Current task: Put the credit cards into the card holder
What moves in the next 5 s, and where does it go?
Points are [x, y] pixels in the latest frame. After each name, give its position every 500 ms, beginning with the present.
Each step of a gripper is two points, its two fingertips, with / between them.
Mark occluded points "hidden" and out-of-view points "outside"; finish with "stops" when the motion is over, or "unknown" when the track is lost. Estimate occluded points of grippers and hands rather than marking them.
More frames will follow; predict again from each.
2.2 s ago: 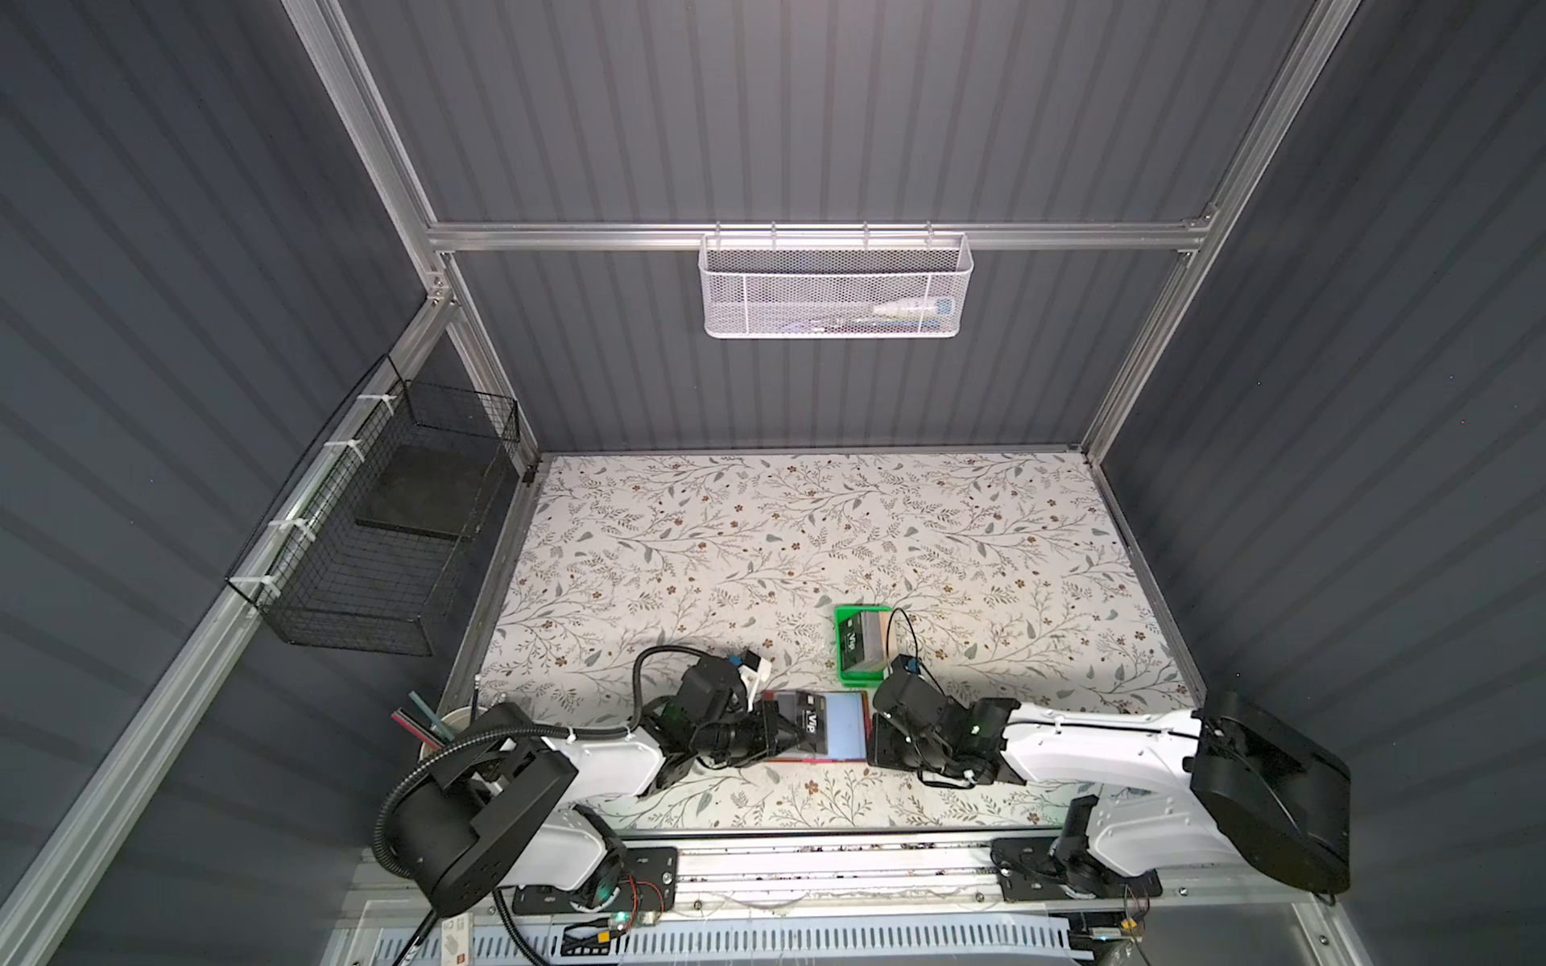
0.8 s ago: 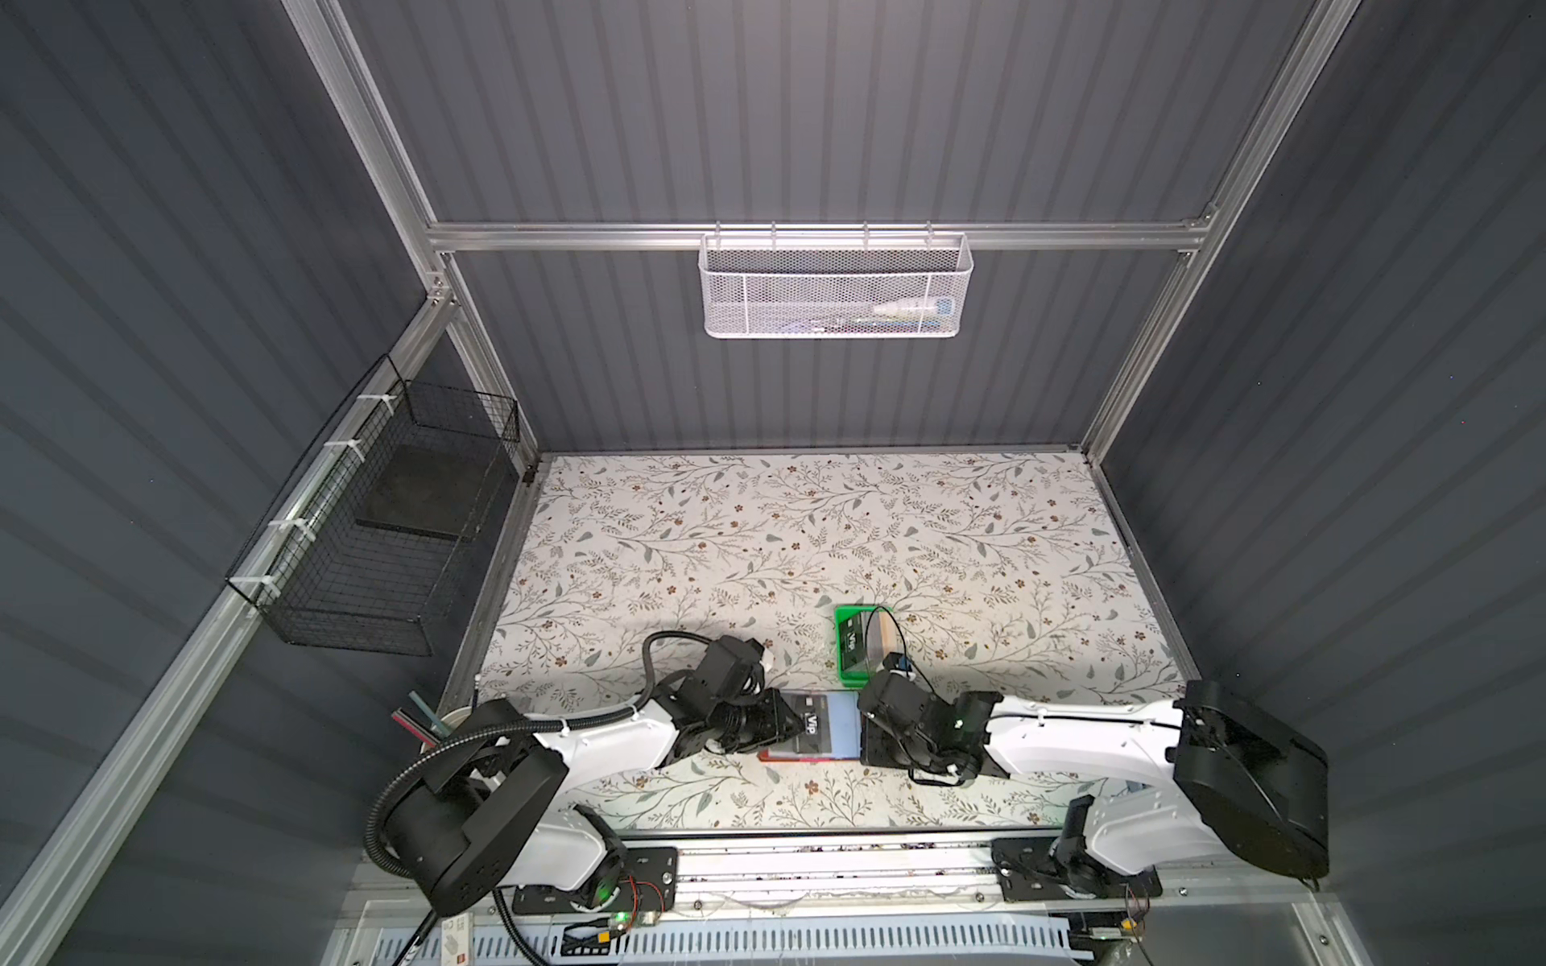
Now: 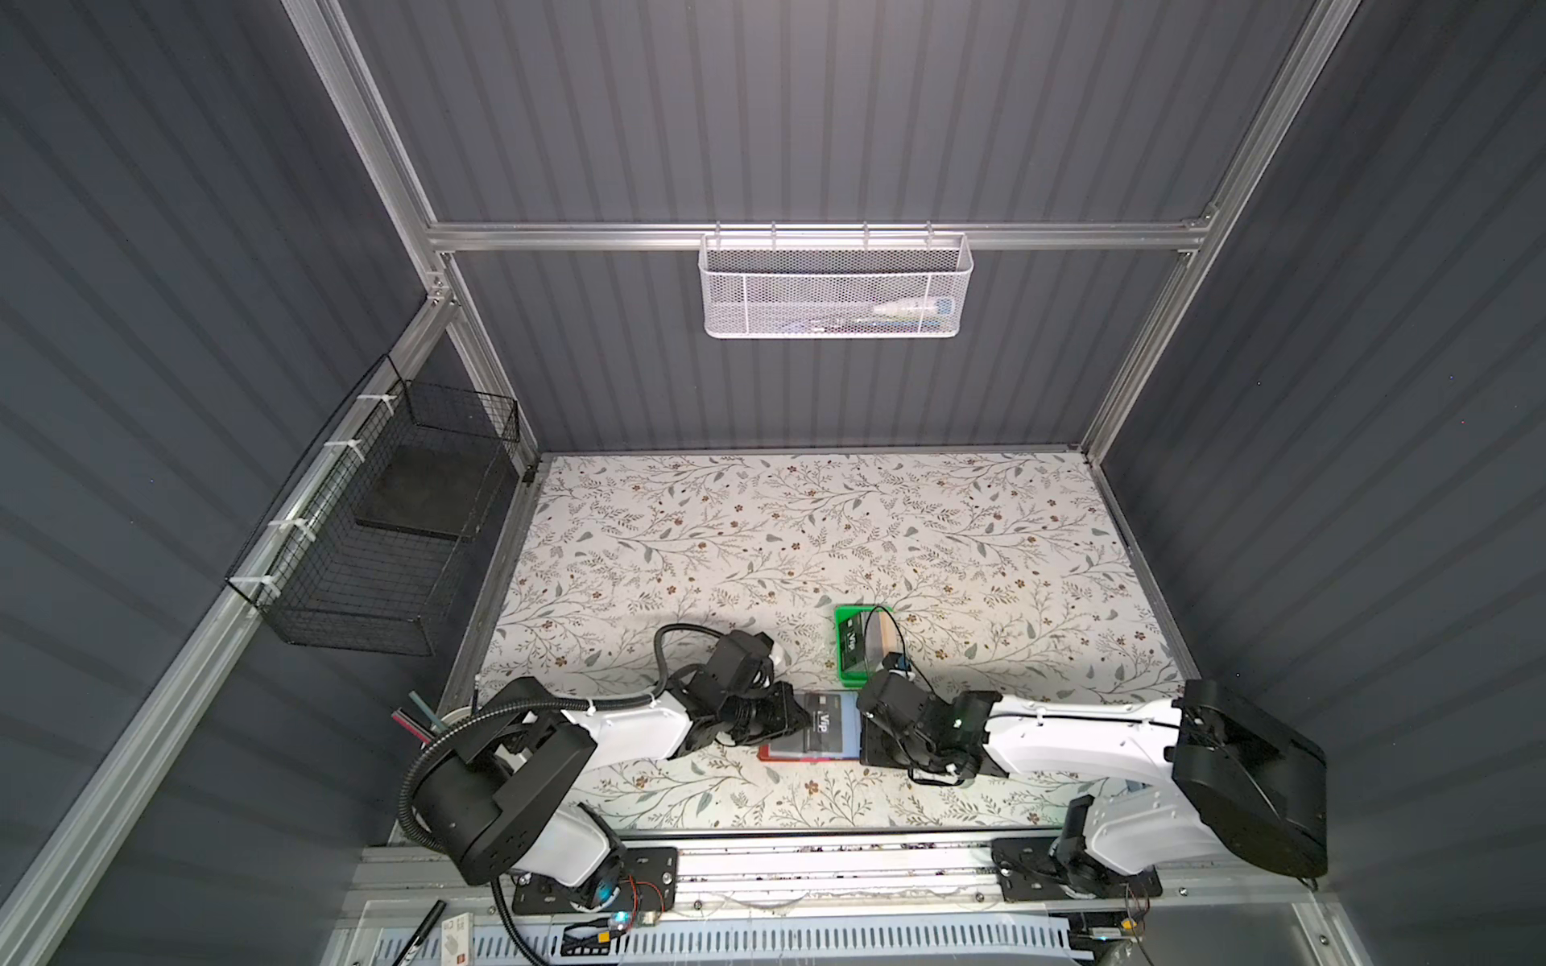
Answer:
robot's left gripper: [806, 722]/[810, 721] [816, 728]/[820, 727] [811, 725]/[818, 723] [760, 734]/[778, 728] [748, 740]/[769, 734] [748, 738]/[768, 731] [757, 730]/[774, 725] [789, 708]/[805, 702] [813, 728]/[831, 724] [812, 732]/[826, 729] [822, 740]/[836, 738]

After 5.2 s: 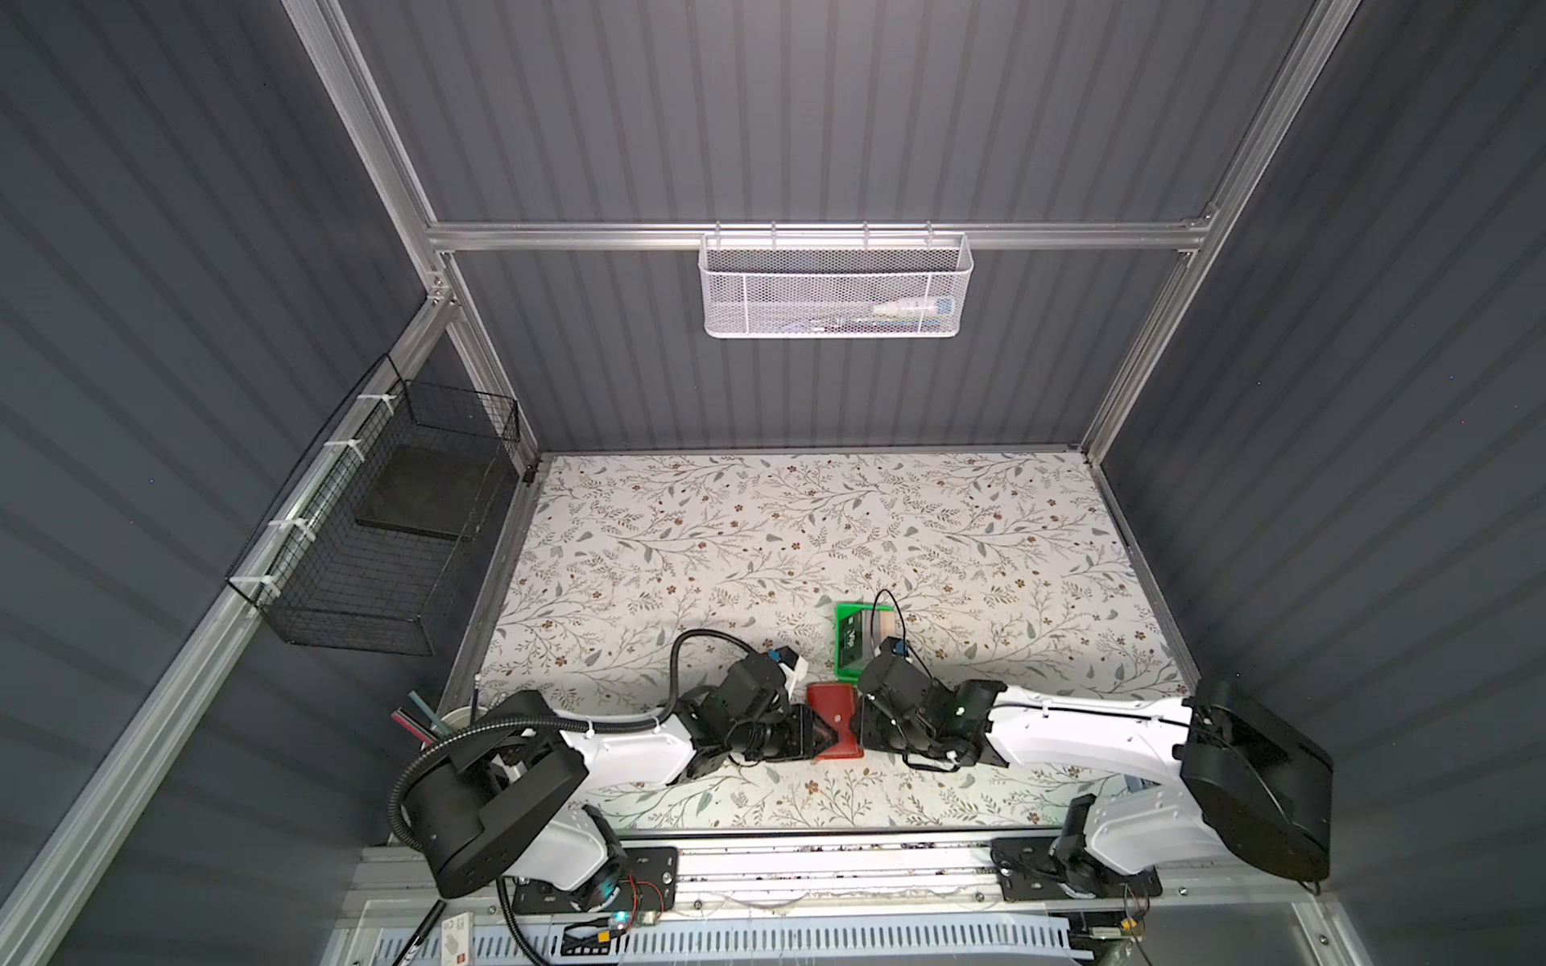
robot's right gripper: [850, 721]/[866, 723] [850, 726]/[860, 728] [851, 727]/[866, 730] [852, 728]/[864, 731] [850, 728]/[866, 731] [851, 729]/[860, 731] [854, 729]/[860, 730] [858, 730]/[868, 733] [885, 716]/[897, 720] [903, 718]/[910, 720] [901, 720]/[901, 720]

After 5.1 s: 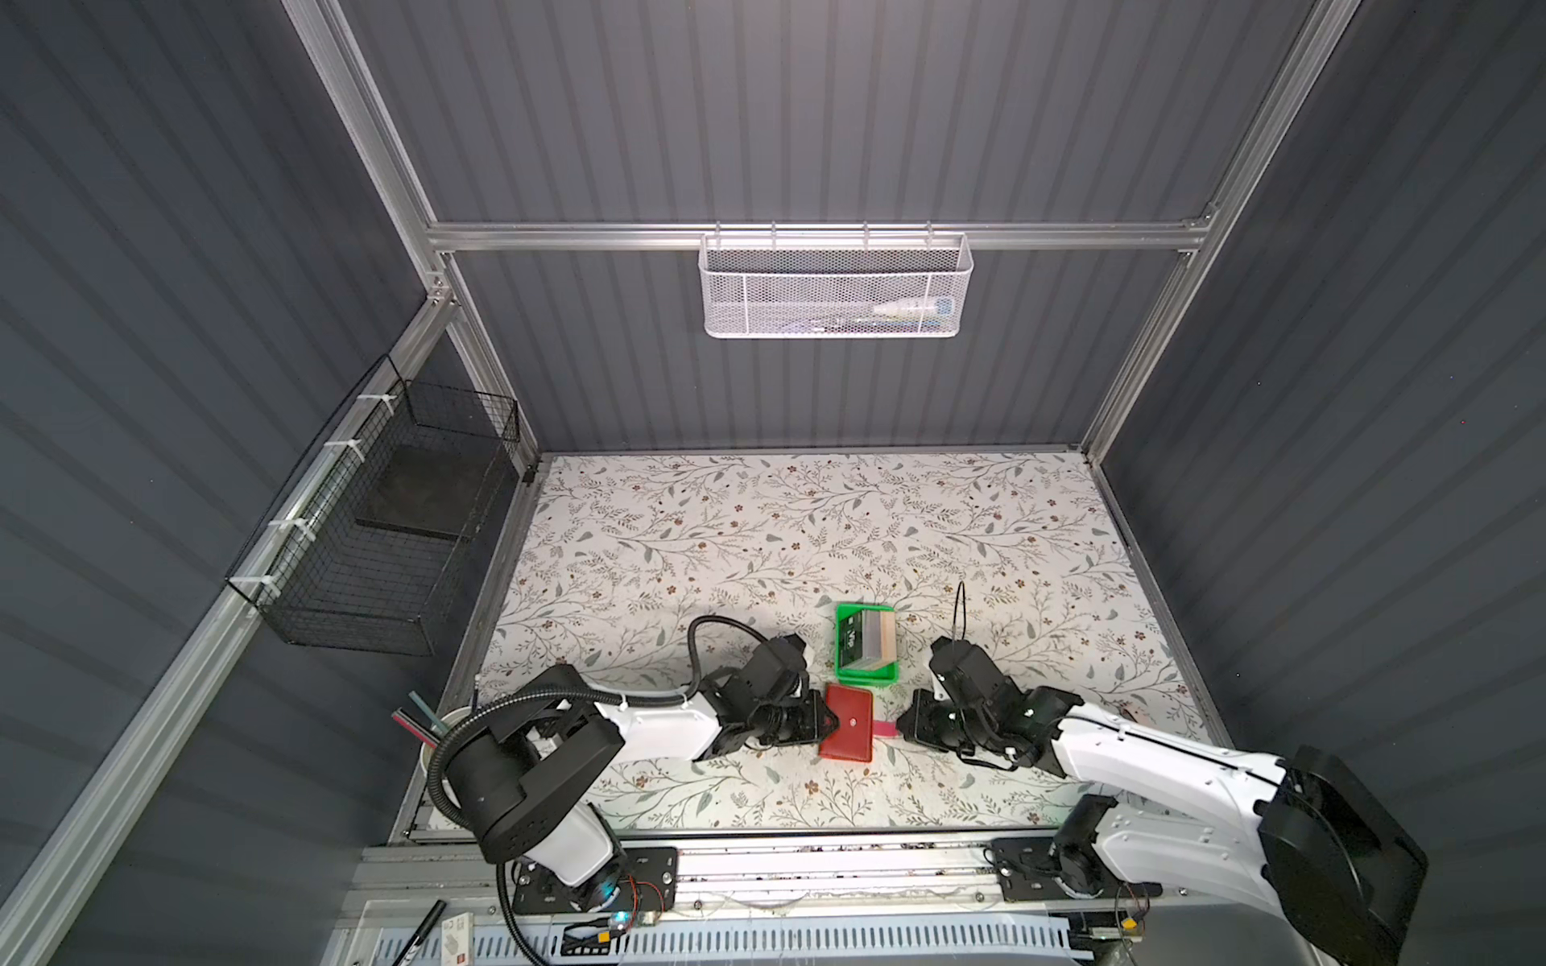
robot's left gripper: [826, 727]/[837, 726] [828, 728]/[839, 727] [829, 729]/[839, 727] [828, 729]/[839, 728] [828, 729]/[839, 728] [827, 730]/[838, 728] [823, 735]/[833, 733] [797, 737]/[823, 735] [744, 691]/[799, 684] [684, 655]/[737, 640] [617, 617]/[675, 608]
robot's right gripper: [898, 721]/[898, 721] [866, 717]/[866, 717] [855, 717]/[855, 717] [852, 717]/[852, 717] [851, 717]/[851, 717] [848, 716]/[849, 716] [845, 706]/[862, 708] [854, 690]/[896, 688] [888, 670]/[941, 667] [916, 646]/[973, 649] [946, 628]/[1007, 636]

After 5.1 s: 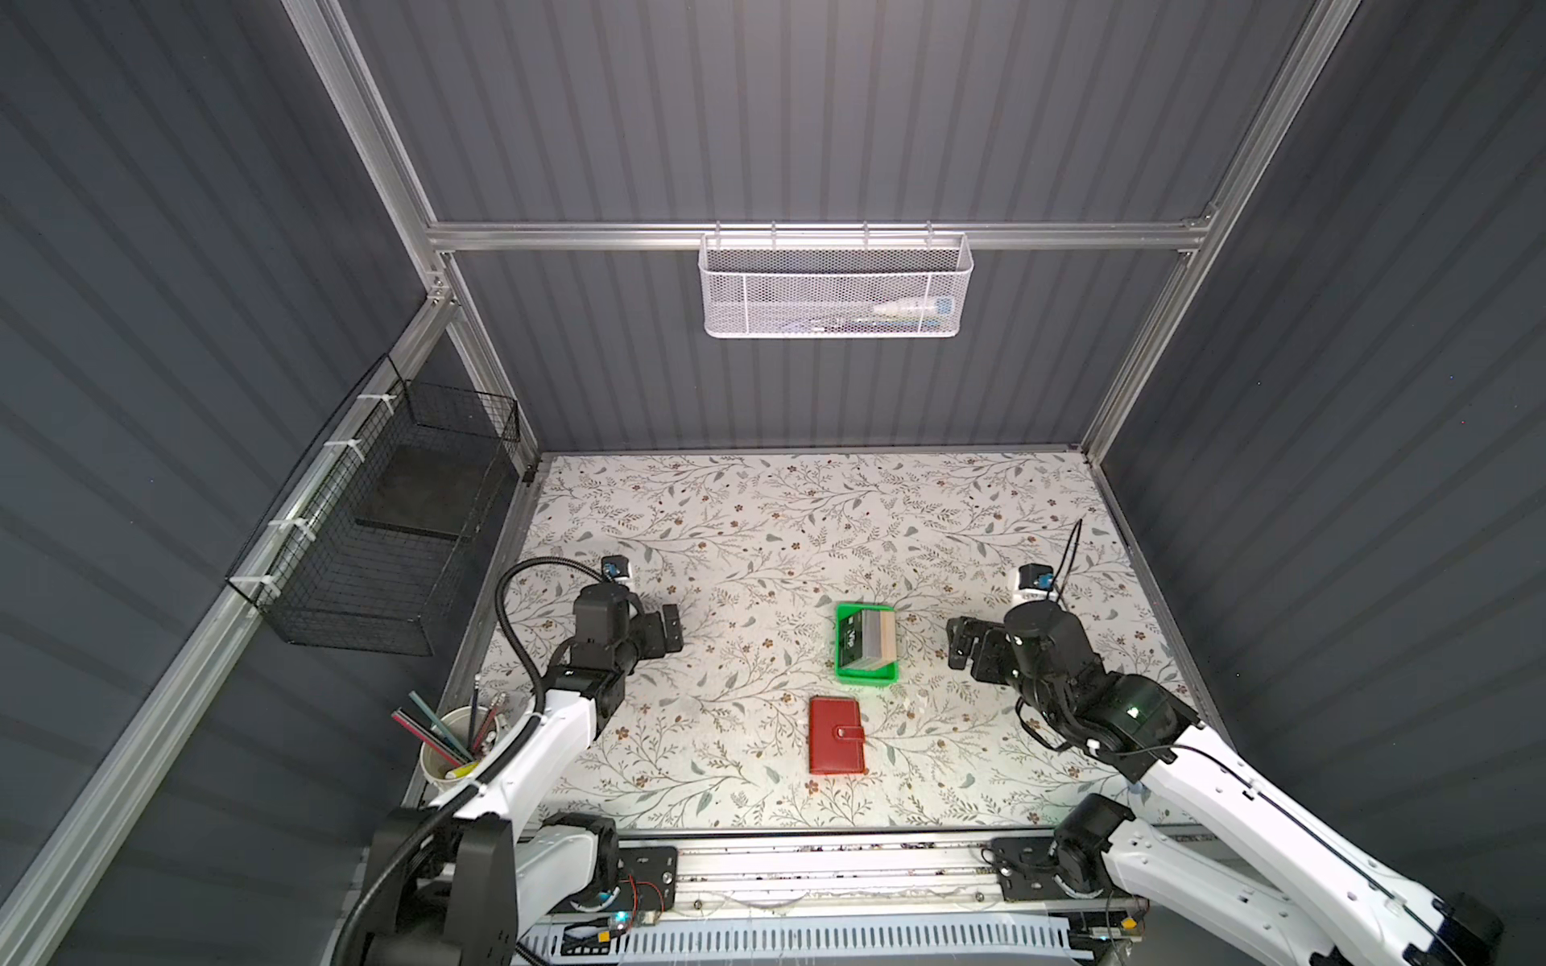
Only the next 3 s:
robot's left gripper: [615, 616]/[673, 610] [611, 598]/[668, 598] [614, 590]/[669, 591] stops
robot's right gripper: [951, 622]/[1014, 631] [999, 589]/[1065, 604] [1019, 574]/[1083, 590] [1017, 577]/[1079, 591] [1021, 573]/[1081, 582] [1016, 567]/[1076, 575] [1013, 568]/[1070, 572]

